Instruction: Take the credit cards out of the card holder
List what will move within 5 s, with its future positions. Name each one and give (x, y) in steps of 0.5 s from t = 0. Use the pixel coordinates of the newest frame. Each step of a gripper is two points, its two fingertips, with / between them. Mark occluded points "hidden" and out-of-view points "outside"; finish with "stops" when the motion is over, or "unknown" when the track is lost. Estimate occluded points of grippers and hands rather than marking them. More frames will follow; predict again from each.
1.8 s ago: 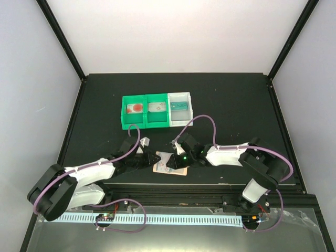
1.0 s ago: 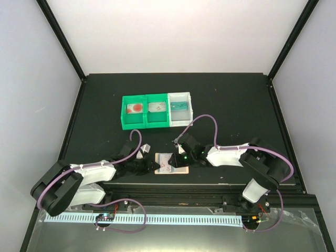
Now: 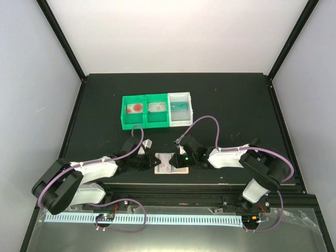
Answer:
robot's right gripper: (170, 162)/(172, 162) (170, 162)/(172, 162) (170, 162)/(172, 162) (171, 162)/(172, 162) (170, 161)/(172, 161) (171, 162)/(172, 162) (176, 160)/(177, 159) (171, 161)/(173, 161) (171, 162)/(173, 162) (171, 161)/(173, 161) (174, 161)/(175, 161)

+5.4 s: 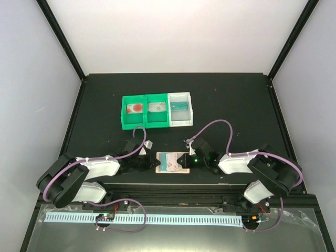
white floral credit card: (172, 162) (176, 162) (180, 160) (172, 164) (169, 172) (169, 171) (161, 153) (153, 129) (155, 111) (155, 105) (156, 105)
robot's left gripper: (159, 163)/(160, 163) (158, 165)/(159, 164) (158, 155)/(163, 155) (155, 155)/(162, 157) (159, 167)/(161, 169) (161, 169)/(161, 169) (157, 155)/(157, 155) (148, 130)/(148, 130) (151, 112)/(151, 112) (152, 102)/(153, 102) (154, 104)/(155, 104)
robot's right gripper: (178, 161)/(178, 161) (181, 160)/(181, 160) (183, 158)/(183, 158) (177, 162)/(177, 162) (175, 169)/(175, 169) (173, 168)/(174, 167) (177, 157)/(183, 151) (178, 152)/(188, 146) (177, 149)/(189, 144) (177, 149)/(189, 145) (180, 150)/(192, 145)

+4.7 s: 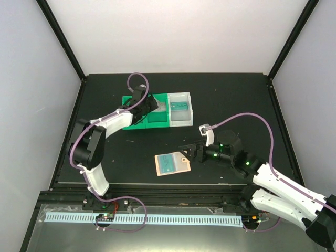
robot's left gripper: (153, 103)/(153, 103) (154, 105)/(155, 104) (154, 104)/(156, 103) (153, 104)/(158, 102) (152, 104)/(159, 101) (151, 98)/(161, 94) (144, 103)/(156, 100) (145, 142)/(155, 142) (149, 155)/(157, 155) stops
robot's right gripper: (179, 149)/(191, 144) (181, 149)/(194, 144) (182, 149)/(195, 144) (182, 150)/(195, 144) (183, 149)/(196, 143) (186, 149)/(199, 145) (187, 151)/(200, 147) (188, 159)/(192, 158) (179, 167)/(182, 167) (171, 168)/(175, 168) (168, 168)/(171, 168)

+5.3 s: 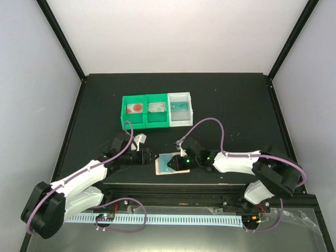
robot's left gripper: (151, 157)/(159, 156) (153, 158)/(160, 156) (154, 158)/(161, 155) (156, 161)/(163, 157) (159, 161)/(165, 158) (157, 161)/(165, 157) (153, 157)/(161, 153) (152, 157)/(160, 152) (154, 159)/(162, 154) (159, 160)/(165, 155) (164, 163)/(167, 160)

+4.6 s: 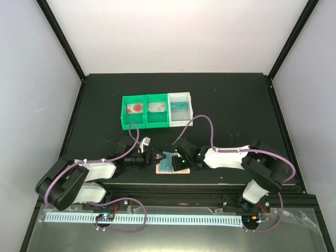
robot's left gripper: (159, 162)/(166, 157) (165, 162)/(167, 160) (166, 161)/(166, 161) (163, 159)/(163, 159) (159, 161)/(159, 161) (160, 160)/(164, 159) (168, 161)/(172, 160) (168, 161)/(173, 160) (164, 161)/(169, 159) stops
robot's right gripper: (173, 164)/(174, 164) (173, 164)/(174, 164) (176, 163)/(182, 161) (181, 162)/(191, 160) (180, 164)/(189, 161) (179, 164)/(186, 161) (181, 160)/(188, 158) (182, 157)/(188, 155) (178, 163)/(180, 162) stops

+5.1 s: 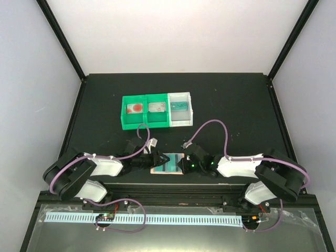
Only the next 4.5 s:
teal credit card: (172, 163) (172, 163) (171, 163) (171, 162) (170, 162) (170, 162) (167, 160) (161, 154) (158, 151) (161, 151)
robot's left gripper: (164, 161)/(169, 160) (167, 161)/(171, 160) (168, 162)/(168, 162) (166, 162)/(166, 162) (164, 162)/(167, 161) (166, 160)/(167, 160) (164, 159)/(164, 159) (159, 157)/(159, 157) (151, 147)/(151, 147) (156, 151)/(157, 151)
robot's right gripper: (179, 164)/(180, 164) (178, 164)/(180, 164) (178, 164)/(180, 164) (178, 164)/(179, 163) (177, 163)/(179, 163) (176, 163)/(178, 162) (176, 163)/(178, 162) (177, 163)/(179, 162) (177, 157)/(181, 156) (173, 150)/(180, 152)

